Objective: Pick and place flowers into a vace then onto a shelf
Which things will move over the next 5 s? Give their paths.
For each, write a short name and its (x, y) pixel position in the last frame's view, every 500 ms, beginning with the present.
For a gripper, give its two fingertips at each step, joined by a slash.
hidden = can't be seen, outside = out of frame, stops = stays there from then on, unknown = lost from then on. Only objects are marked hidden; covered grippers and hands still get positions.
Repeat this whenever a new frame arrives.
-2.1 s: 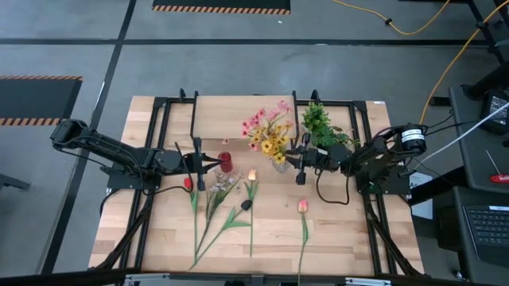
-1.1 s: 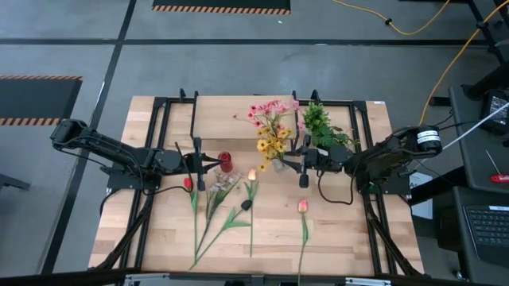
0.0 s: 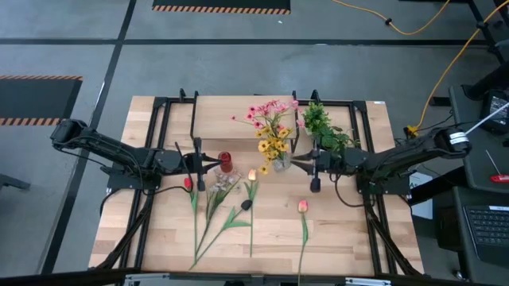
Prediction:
robot's left gripper: (224, 161)/(224, 162) (224, 171)/(224, 171) (223, 182)/(223, 182) (211, 196)/(211, 196) (207, 207)/(207, 208) (206, 204)/(210, 210) (203, 204)/(211, 214) (208, 207)/(216, 216) stops
robot's right gripper: (291, 161)/(291, 158) (288, 175)/(288, 175) (291, 181)/(291, 180) stops

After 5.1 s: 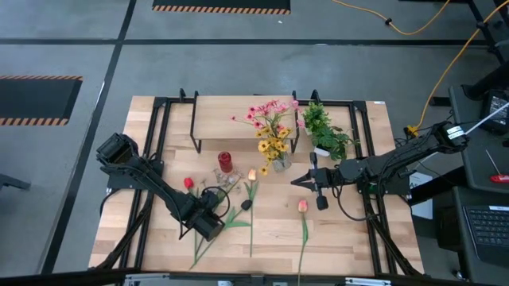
white flower sprig: (217, 198) (217, 198) (217, 198) (220, 200) (222, 203) (224, 205) (221, 195) (223, 188) (249, 192) (276, 196) (297, 198)
red tulip: (193, 211) (193, 211) (193, 211) (192, 211) (191, 211) (189, 211) (185, 210) stops
robot's left gripper: (207, 211)/(215, 219) (206, 211)/(214, 219) (206, 211)/(214, 219) (207, 210)/(214, 218) (207, 214)/(211, 218) (208, 217)/(208, 218) (202, 210)/(202, 210) (204, 201)/(204, 201) (226, 209)/(226, 209) (255, 196)/(255, 197) (280, 194)/(280, 194)
robot's right gripper: (291, 184)/(291, 183) (291, 184)/(291, 183) (291, 184)/(291, 183) (291, 184)/(291, 183) (291, 184)/(291, 183) (291, 184)/(291, 183) (291, 184)/(291, 183) (291, 184)/(291, 183) (291, 184)/(291, 183) (292, 187)/(292, 186) (295, 196)/(295, 195)

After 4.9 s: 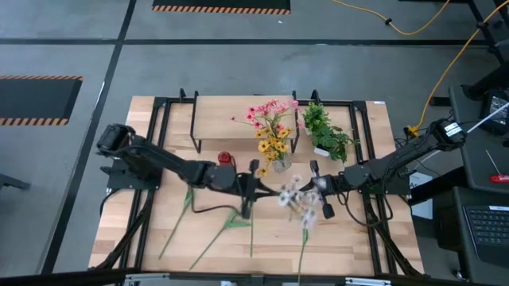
white flower sprig: (297, 199) (301, 195) (303, 188) (304, 188) (303, 188) (302, 183) (303, 179) (311, 171) (316, 157) (310, 150) (299, 149)
robot's left gripper: (277, 195)/(277, 195) (283, 192)/(283, 193) (285, 183)/(285, 184) (288, 182)/(288, 182) (287, 184)/(287, 184) (288, 184)/(288, 185) (287, 183)/(286, 192) (269, 197)/(266, 207) (260, 192)/(260, 192) stops
robot's right gripper: (295, 194)/(294, 193) (295, 193)/(295, 189) (296, 191)/(294, 180) (284, 191)/(283, 179) (282, 187)/(282, 178) (282, 183)/(282, 182) (283, 183)/(283, 182) (292, 170)/(292, 170) (297, 151)/(297, 151) (294, 144)/(294, 144) (285, 148)/(285, 148)

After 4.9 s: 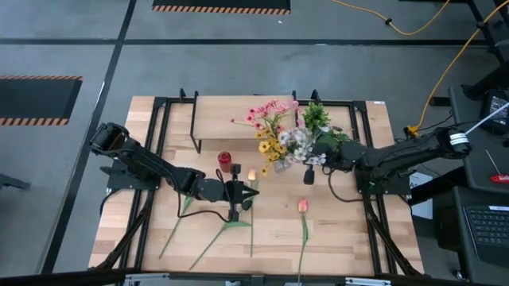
white flower sprig: (300, 149) (294, 151) (291, 153) (293, 154) (292, 155) (287, 158) stops
robot's left gripper: (259, 192)/(259, 192) (259, 192)/(259, 192) (259, 192)/(259, 192) (259, 192)/(259, 192) (259, 191)/(259, 191) (257, 193)/(257, 193) (250, 201)/(250, 201) (238, 207)/(238, 207) (234, 214)/(234, 214) stops
robot's right gripper: (287, 148)/(287, 148) (282, 148)/(283, 147) (283, 151)/(284, 149) (284, 155)/(286, 146) (294, 155)/(296, 146) (299, 165)/(301, 156) (305, 174)/(305, 170) (305, 194)/(305, 194) (308, 220)/(308, 220) (309, 228)/(310, 226) (302, 227)/(308, 221)

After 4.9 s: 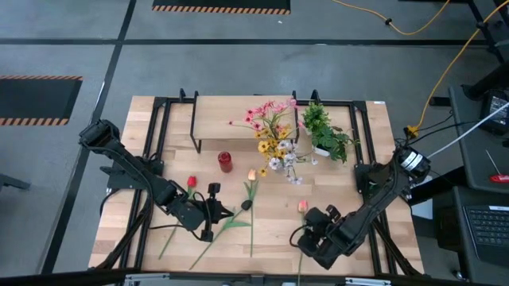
pink tulip: (303, 234) (303, 234) (303, 234) (302, 234) (304, 234) (304, 228) (291, 222) (276, 217) (272, 215) (273, 211) (273, 207)
robot's left gripper: (234, 215)/(234, 215) (234, 215)/(234, 215) (234, 214)/(234, 215) (234, 215)/(234, 215) (234, 215)/(234, 215) (234, 214)/(234, 214) (235, 209)/(235, 210) (235, 213)/(235, 213) (242, 202)/(242, 205) (246, 189)/(248, 202) (258, 194)/(259, 208)
robot's right gripper: (304, 229)/(309, 222) (301, 224)/(308, 218) (302, 225)/(309, 219) (300, 224)/(307, 220) (302, 222)/(303, 222) (301, 218)/(301, 218) (287, 222)/(287, 222) (269, 217)/(269, 217) (269, 209)/(269, 209) stops

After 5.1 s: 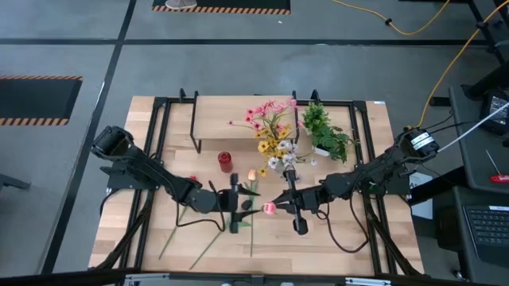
pink tulip: (273, 206) (273, 206) (273, 205) (271, 202) (270, 201) (267, 206) (263, 208) (246, 200) (230, 188) (223, 174) (218, 165)
robot's left gripper: (261, 196)/(261, 210) (267, 198)/(265, 212) (271, 196)/(269, 210) (273, 201)/(270, 212) (271, 206)/(271, 207) (270, 206)/(270, 207) (266, 204)/(266, 204) (248, 195)/(248, 195) (231, 184)/(231, 185) (226, 173)/(226, 174) (221, 161)/(221, 162)
robot's right gripper: (268, 206)/(268, 206) (268, 207)/(268, 207) (268, 205)/(268, 205) (266, 201)/(266, 201) (266, 201)/(266, 201) (266, 206)/(265, 200) (268, 210)/(265, 198) (273, 208)/(270, 197) (275, 209)/(273, 203) (286, 203)/(286, 203) (285, 204)/(285, 203)

